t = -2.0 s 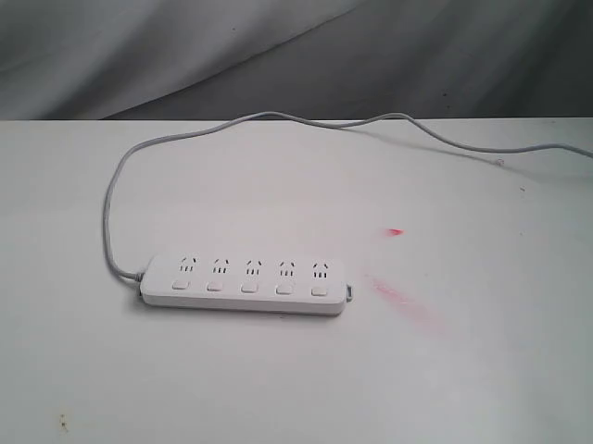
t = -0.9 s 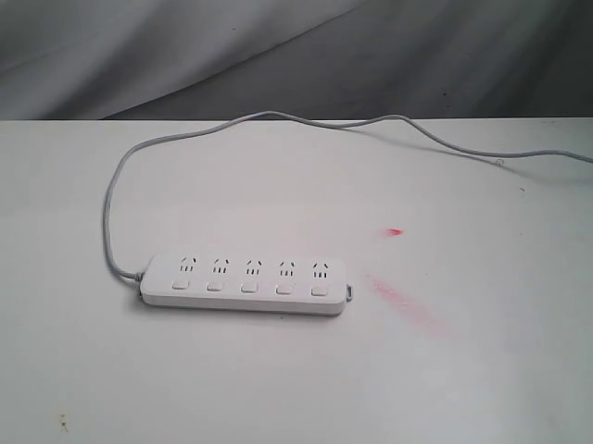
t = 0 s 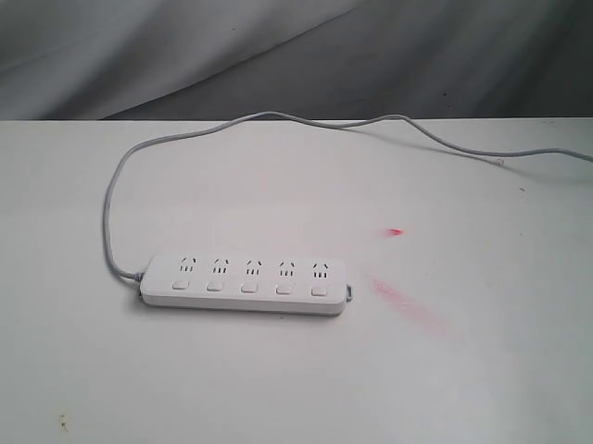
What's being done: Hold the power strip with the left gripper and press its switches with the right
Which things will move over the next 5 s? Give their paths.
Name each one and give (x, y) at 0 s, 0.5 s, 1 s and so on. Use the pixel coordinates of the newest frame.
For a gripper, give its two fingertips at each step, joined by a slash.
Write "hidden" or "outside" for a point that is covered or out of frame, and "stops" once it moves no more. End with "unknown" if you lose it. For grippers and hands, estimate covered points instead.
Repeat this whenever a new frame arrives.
left gripper: outside outside outside outside outside outside outside outside outside (35, 106)/(34, 117) (41, 126)/(39, 138)

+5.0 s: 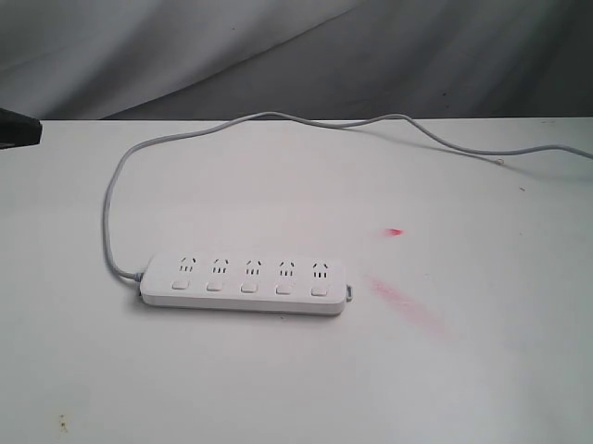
left gripper: (41, 126)/(39, 138) (58, 162)/(58, 180) (74, 197)/(78, 223) (101, 211)/(105, 259) (131, 222)/(129, 272) (136, 236)/(128, 283) (155, 249)/(145, 300) (167, 247)/(157, 301) (166, 248)/(160, 296) stops

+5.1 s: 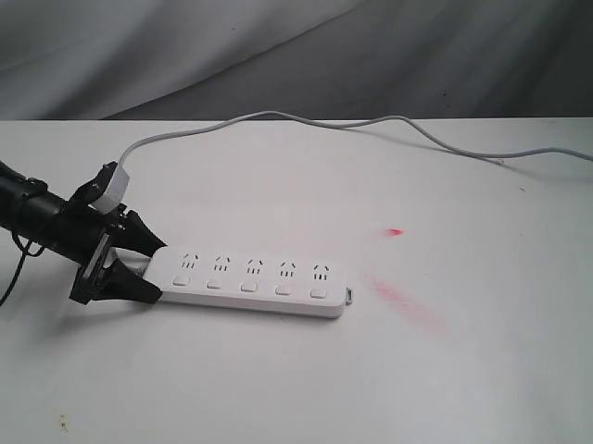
right gripper: outside outside outside outside outside (409, 211)/(403, 202) (324, 252)/(319, 242) (182, 256)/(175, 249) (165, 290)/(159, 283) (166, 301)/(160, 293) (162, 313)/(156, 305)

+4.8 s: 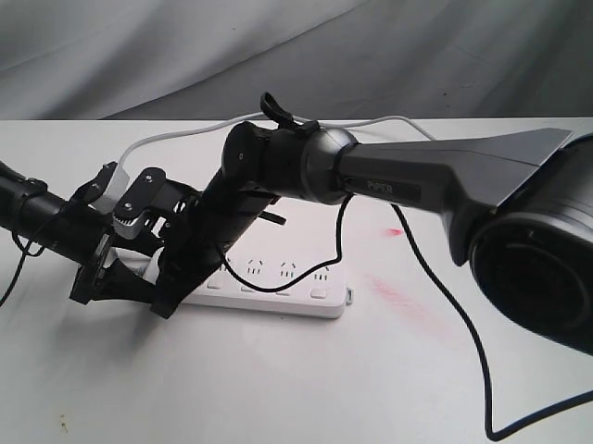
right gripper: (163, 314)/(157, 306) (163, 310)/(156, 302) (170, 300)/(164, 293) (174, 300)/(167, 292) (168, 303)/(162, 296) (163, 305)/(157, 298) (160, 308)/(154, 301) (158, 311)/(152, 304) (175, 298)/(168, 291) (167, 310)/(161, 303) (162, 308)/(155, 300)

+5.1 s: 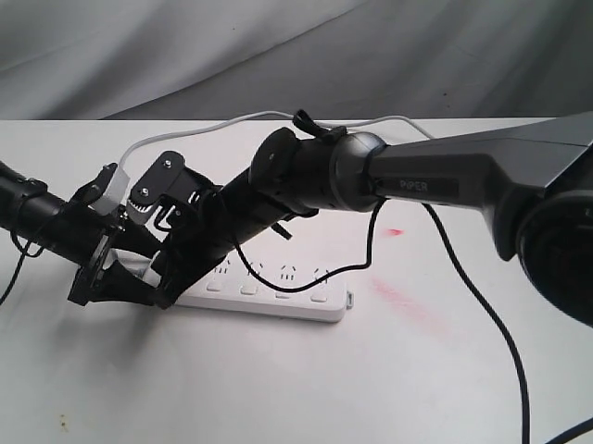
right gripper: (161, 305)/(155, 298) (174, 316)/(168, 308) (170, 314)/(163, 305) (170, 315)/(164, 307) (171, 319)/(165, 311) (170, 318)/(164, 310) (170, 314)/(163, 306) (163, 311)/(156, 302) (176, 301)/(169, 293) (192, 258)/(185, 250) (215, 317)/(208, 308)

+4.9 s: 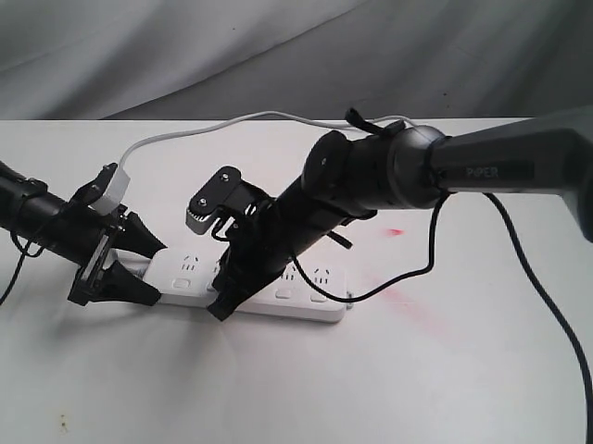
right gripper: (218, 317)/(211, 309) (203, 314)/(197, 304) (205, 315)/(198, 307) (202, 317)/(196, 308) (207, 319)/(201, 310) (223, 323)/(217, 314) (237, 326)/(231, 317) (242, 322)/(236, 314) (236, 321)/(230, 312) (239, 319)/(232, 310) (231, 316)/(226, 307)

